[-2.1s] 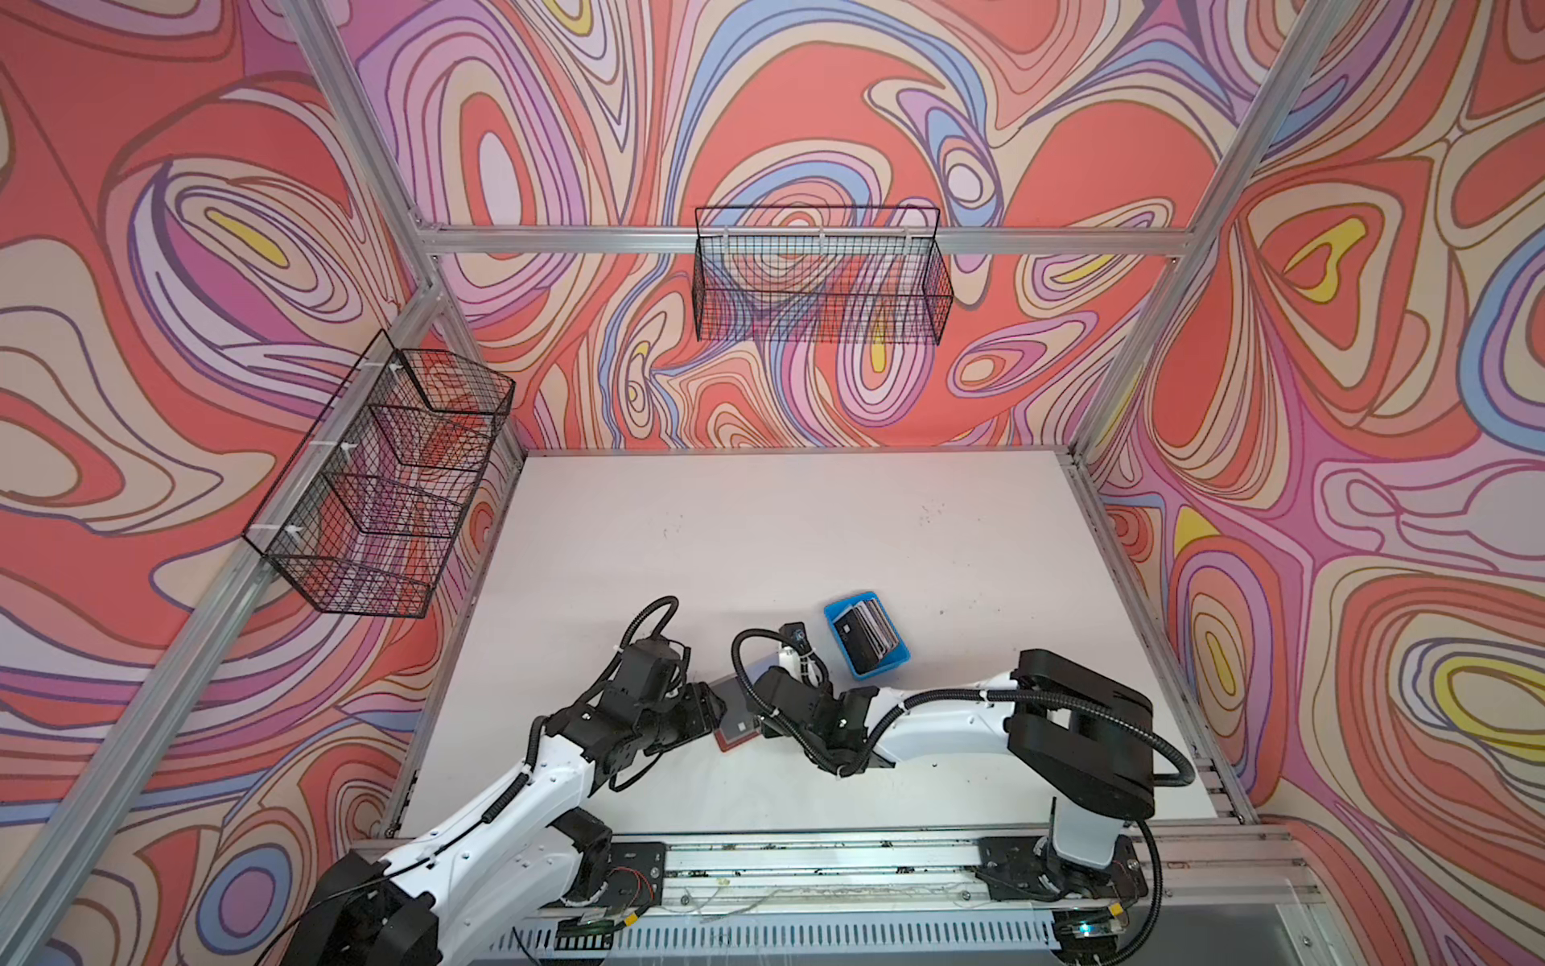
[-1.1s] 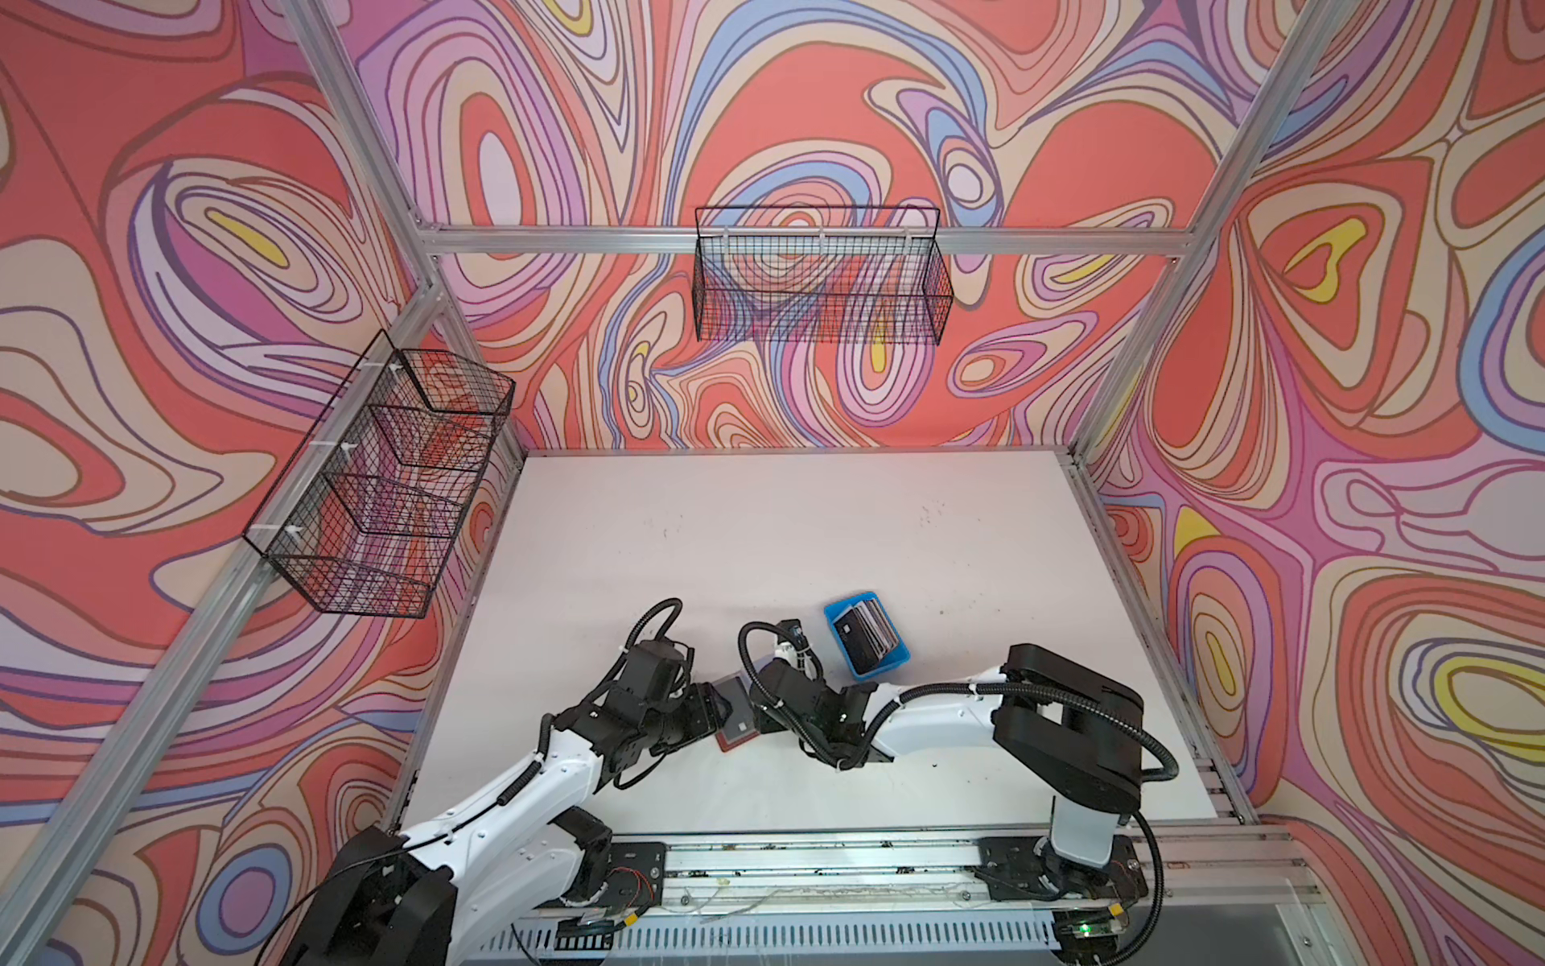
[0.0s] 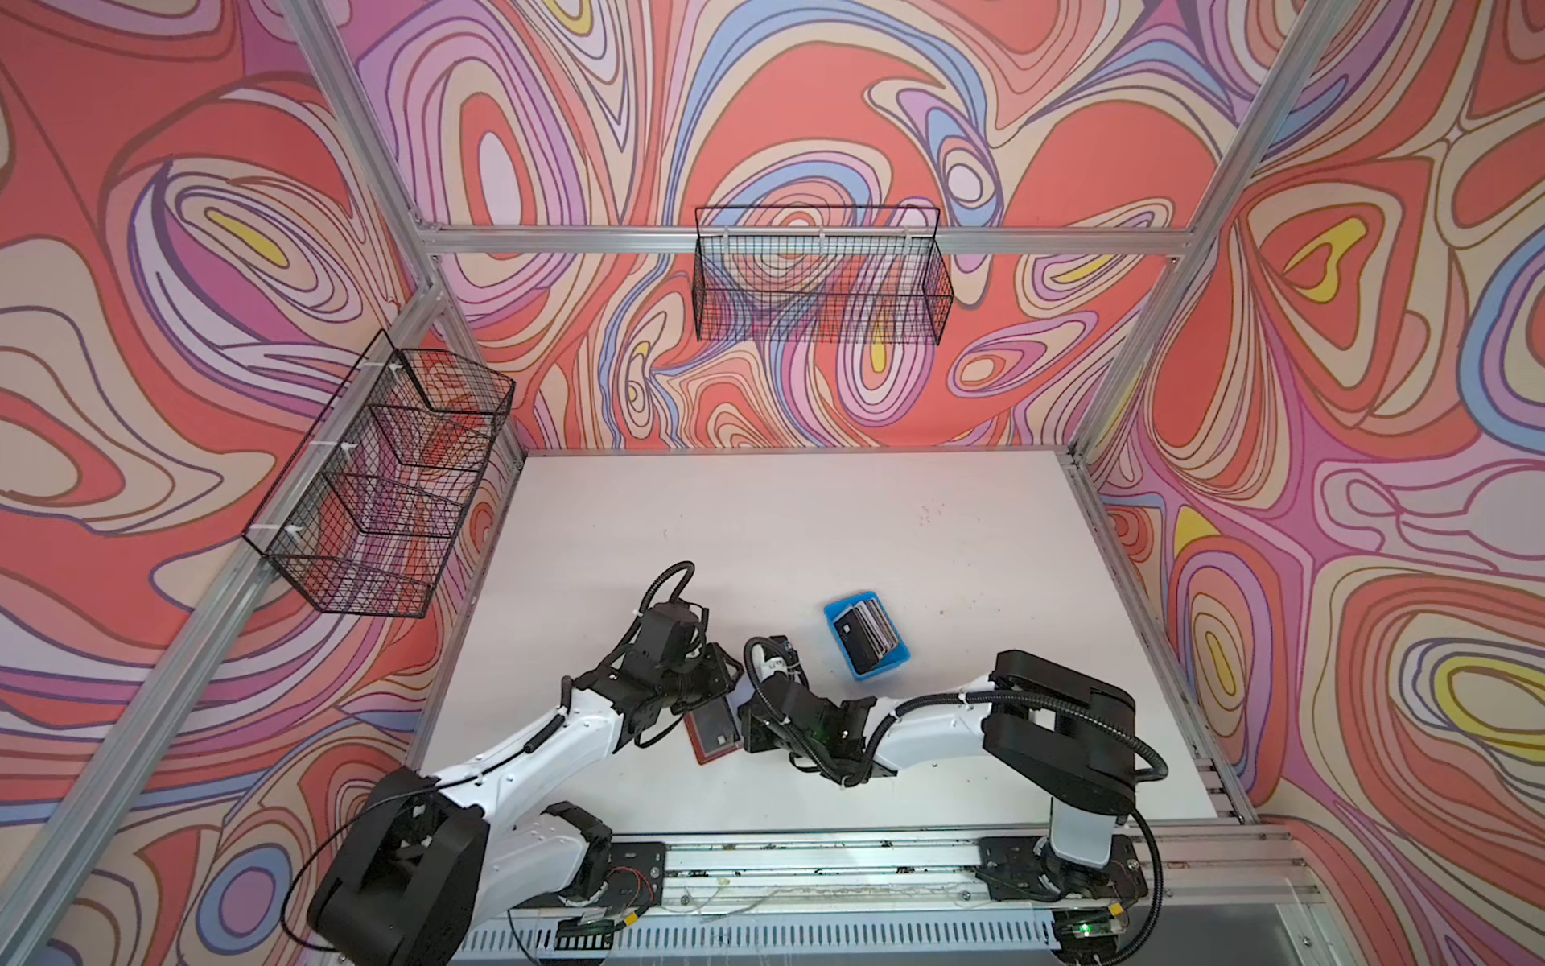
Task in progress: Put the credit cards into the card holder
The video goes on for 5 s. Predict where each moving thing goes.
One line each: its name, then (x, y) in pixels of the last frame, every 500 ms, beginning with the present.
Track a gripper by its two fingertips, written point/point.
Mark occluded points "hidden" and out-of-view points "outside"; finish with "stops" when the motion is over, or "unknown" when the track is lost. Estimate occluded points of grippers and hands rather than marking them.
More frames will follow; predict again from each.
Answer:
robot's left gripper: (730, 676)/(742, 669) (738, 692)/(744, 688) (740, 688)/(743, 686) (738, 690)/(740, 688) (735, 691)/(737, 690) (724, 690)/(732, 685) (681, 722)/(696, 713) (680, 734)/(695, 725) (683, 730)/(697, 721) (683, 730)/(696, 721) (669, 707)/(684, 696)
robot's right gripper: (739, 712)/(742, 712) (737, 717)/(737, 717) (742, 717)/(744, 717) (769, 705)/(774, 705) (770, 708)/(774, 708) (769, 707)/(778, 707) (766, 708)/(774, 708) (758, 711)/(765, 711) (746, 713)/(753, 714) (732, 701)/(739, 702) (728, 707)/(737, 707)

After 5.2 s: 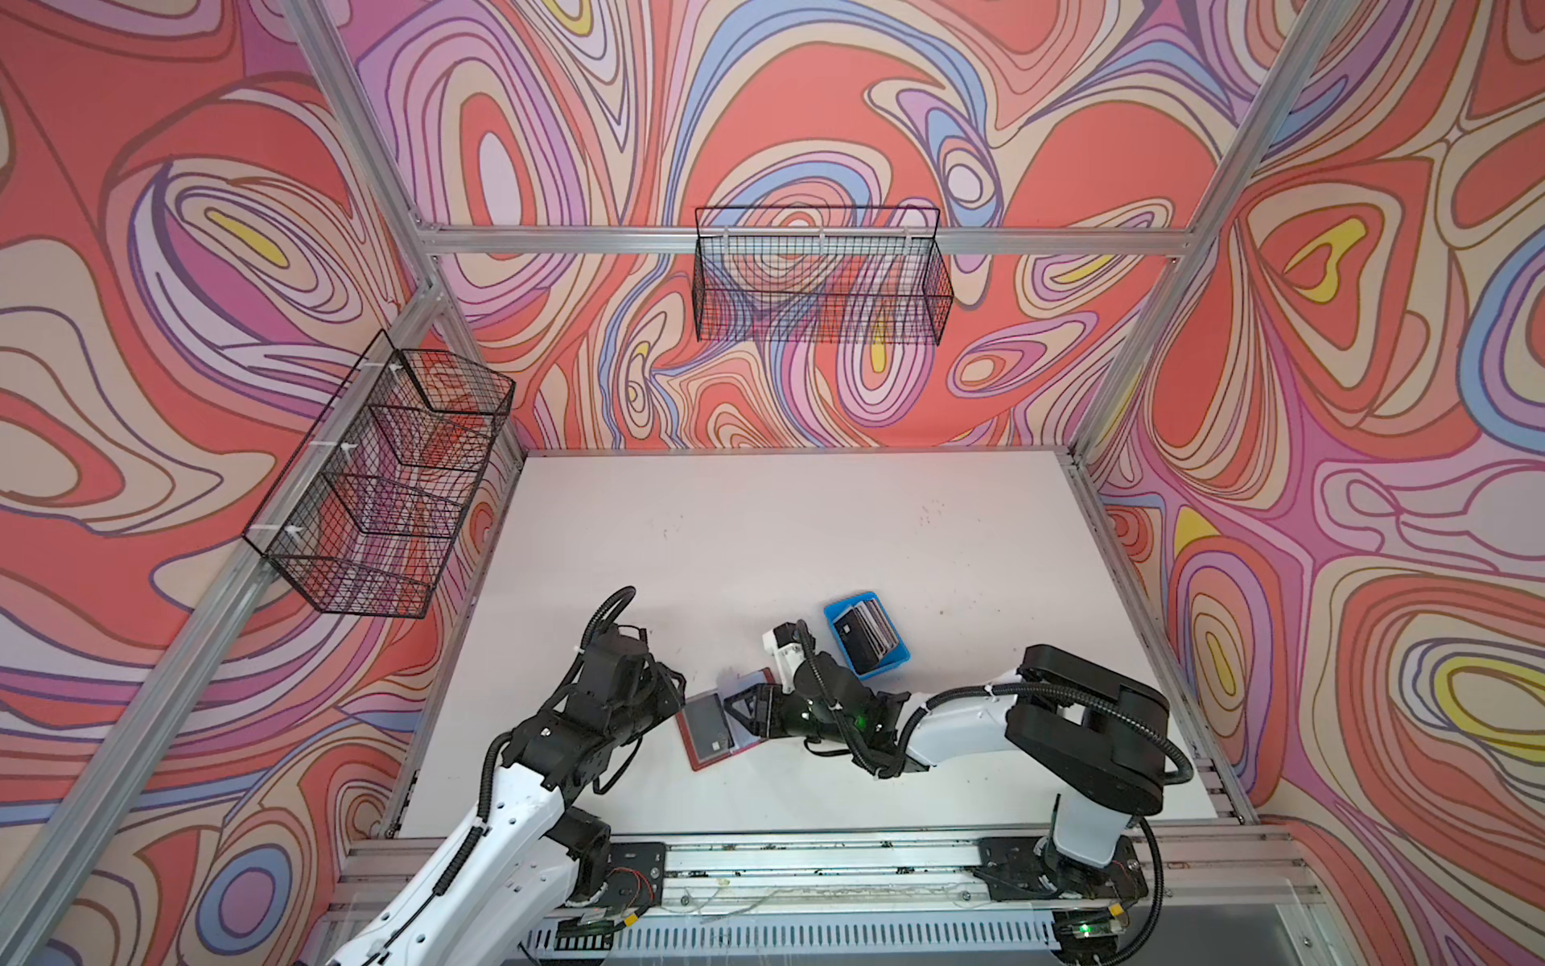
robot's left gripper: (667, 690)/(683, 679) (667, 687)/(683, 676) (667, 704)/(683, 693) (671, 733)/(695, 717) (680, 727)/(699, 715) (690, 712)/(708, 701) (615, 673)/(648, 657) (616, 687)/(643, 676) stops
robot's right gripper: (724, 704)/(738, 704) (723, 703)/(730, 703) (707, 727)/(716, 727) (714, 714)/(724, 713) (731, 718)/(739, 716) (716, 722)/(721, 721) (816, 595)/(844, 596) (854, 618)/(896, 612) (852, 628)/(886, 621) (865, 624)/(889, 620) (866, 625)/(890, 622)

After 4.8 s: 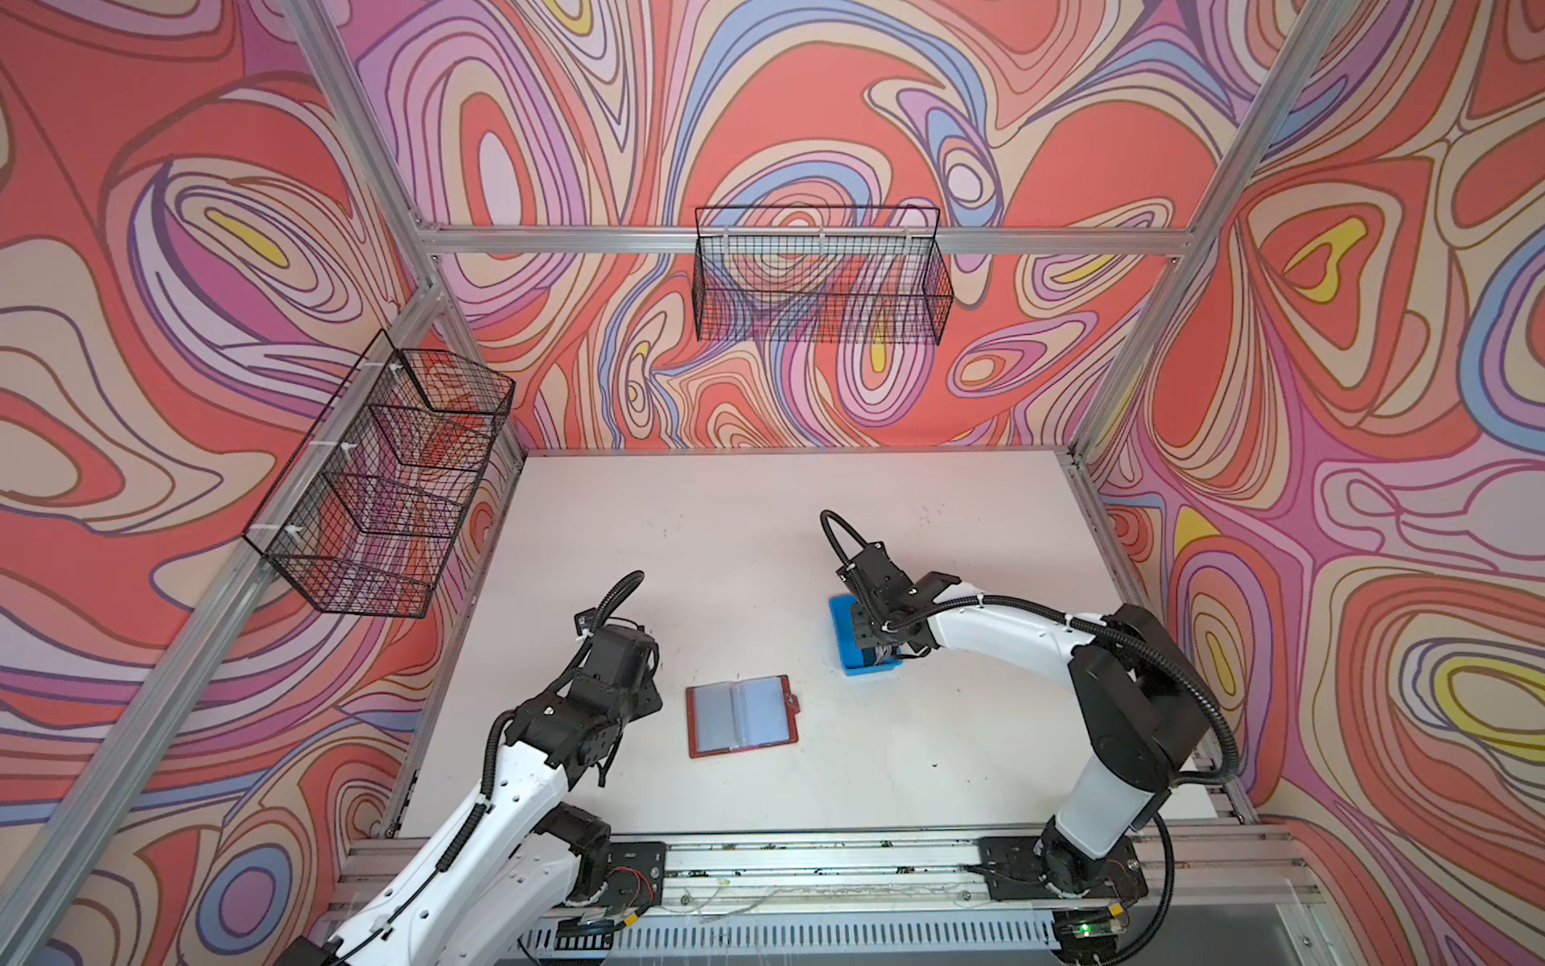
robot's right gripper: (866, 624)/(889, 621) (864, 628)/(890, 624) (858, 627)/(880, 624) (851, 629)/(871, 628) (839, 630)/(860, 632) (840, 622)/(861, 624) (853, 622)/(867, 624) (829, 610)/(858, 607) (836, 627)/(861, 622) (847, 621)/(854, 619) (840, 618)/(884, 613)

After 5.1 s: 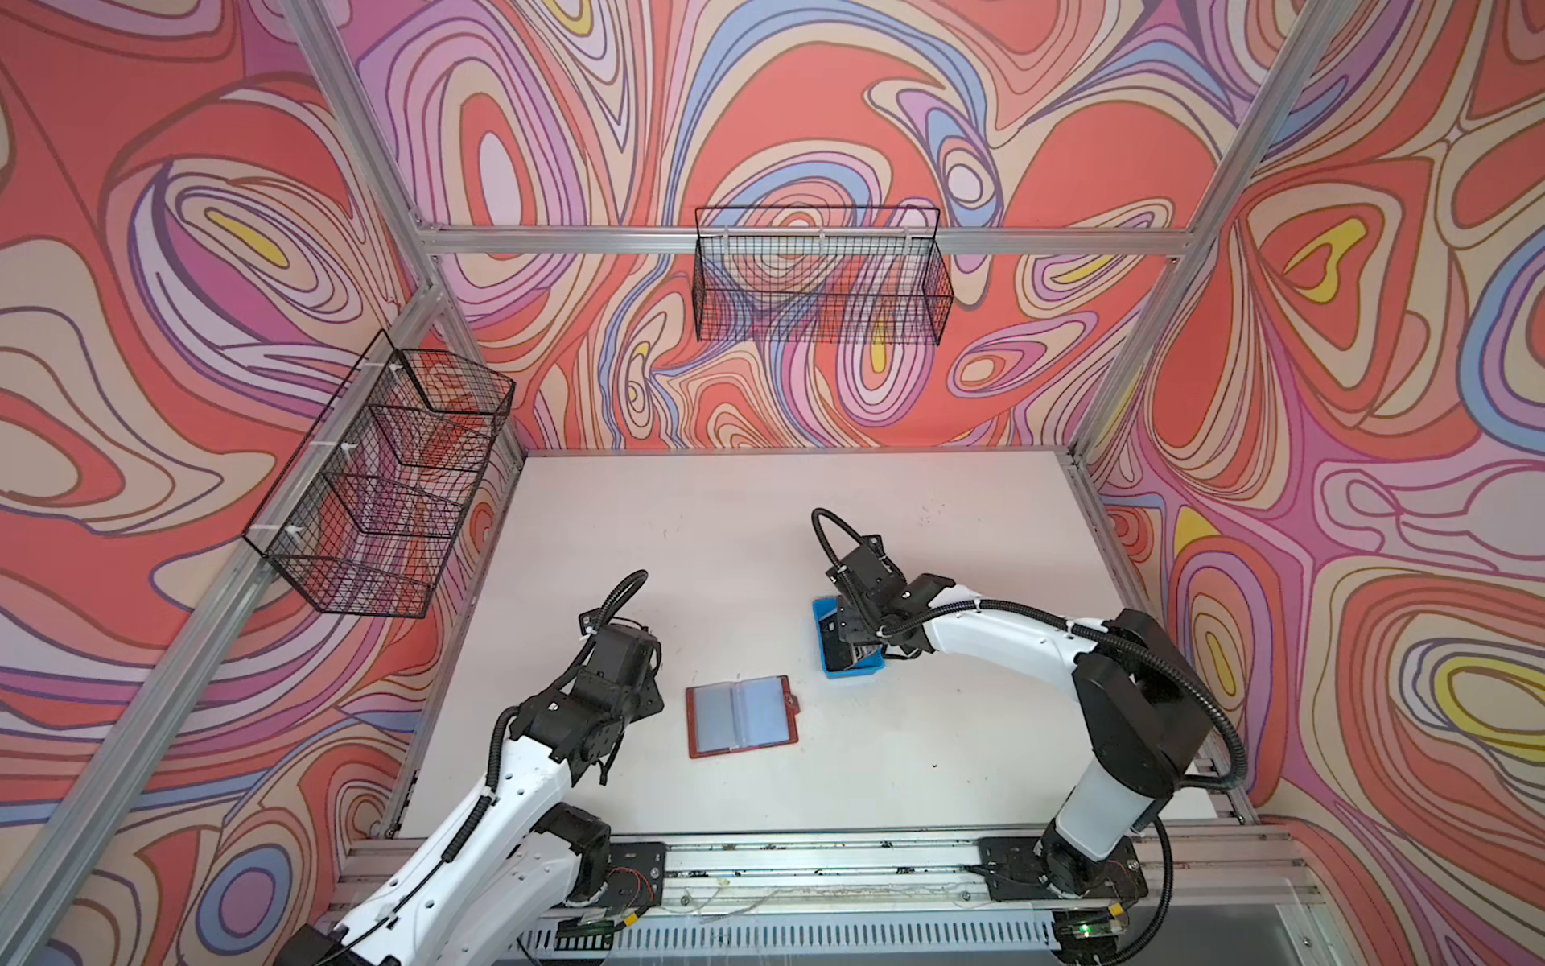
black credit card: hidden hidden (878, 603) (898, 621) stops
robot's left gripper: (623, 687)/(641, 680) (623, 687)/(641, 680) (626, 687)/(642, 680) (630, 683)/(648, 676) (630, 691)/(648, 684) (630, 690)/(649, 684) (630, 690)/(648, 684) (630, 690)/(649, 684) (653, 658)/(677, 649) (798, 530)/(813, 528) (858, 565)/(870, 565)
robot's right gripper: (848, 615)/(891, 611) (835, 611)/(870, 608) (881, 592)/(918, 594) (882, 618)/(920, 620) (881, 619)/(916, 620) (888, 620)/(923, 621) (885, 620)/(914, 620) (887, 621)/(911, 621) (887, 622)/(922, 623) (885, 630)/(920, 631) (879, 614)/(904, 615)

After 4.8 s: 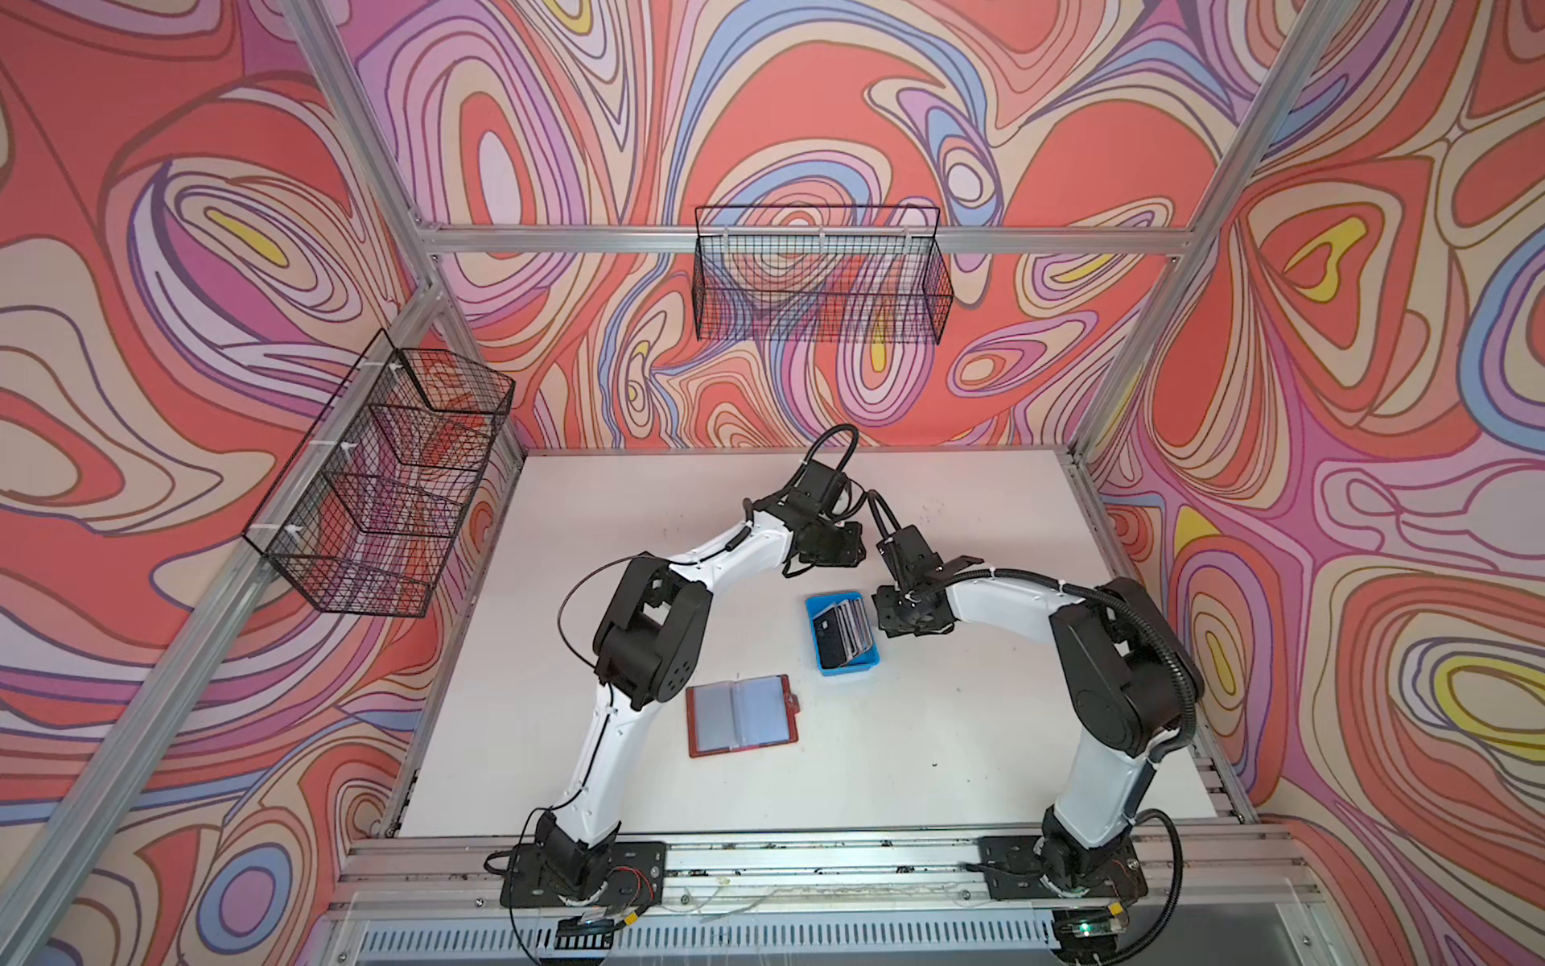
blue card tray: (842, 633) (842, 633) (842, 640) (838, 661) (835, 674) stops
black credit card: (898, 618) (896, 616) (893, 625) (905, 647) (912, 659) stops
robot's left gripper: (855, 554)/(867, 554) (865, 576)/(877, 577) (870, 598)/(880, 599) (894, 641)/(904, 643) (895, 641)/(905, 643) (893, 639)/(902, 641) (895, 644)/(904, 646) stops
robot's right gripper: (882, 618)/(910, 619) (875, 613)/(897, 614) (883, 633)/(906, 635) (923, 643)/(948, 652) (928, 673)/(949, 691) (910, 658)/(927, 675) (906, 646)/(919, 662) (934, 651)/(953, 672) (922, 662)/(941, 683) (907, 648)/(924, 668) (923, 624)/(941, 645)

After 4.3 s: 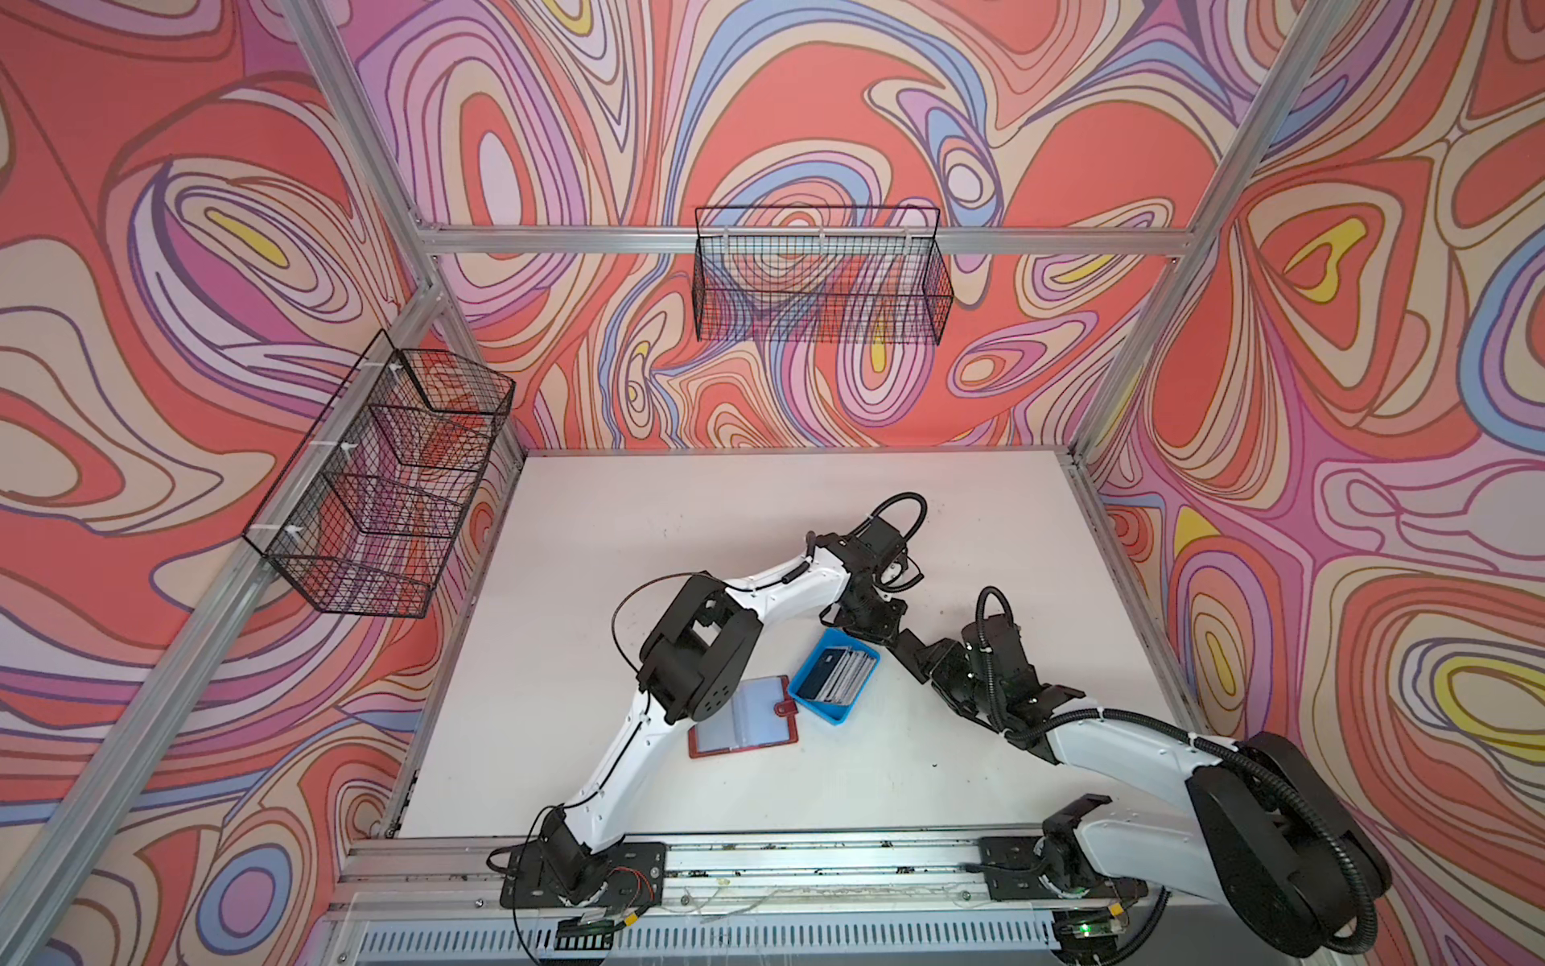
robot's left gripper: (892, 645)/(901, 647) (899, 654)/(907, 657) (883, 648)/(894, 650) (767, 546)/(806, 545) (593, 594)/(647, 575) (578, 592)/(634, 572) (573, 595)/(629, 573) (562, 604)/(619, 580) (556, 607)/(614, 583) stops
robot's right gripper: (914, 654)/(931, 675) (905, 634)/(920, 652) (944, 635)/(978, 660) (917, 628)/(967, 643) (907, 659)/(950, 669) (897, 675)/(937, 679) (897, 659)/(939, 659) (902, 665)/(937, 664) stops

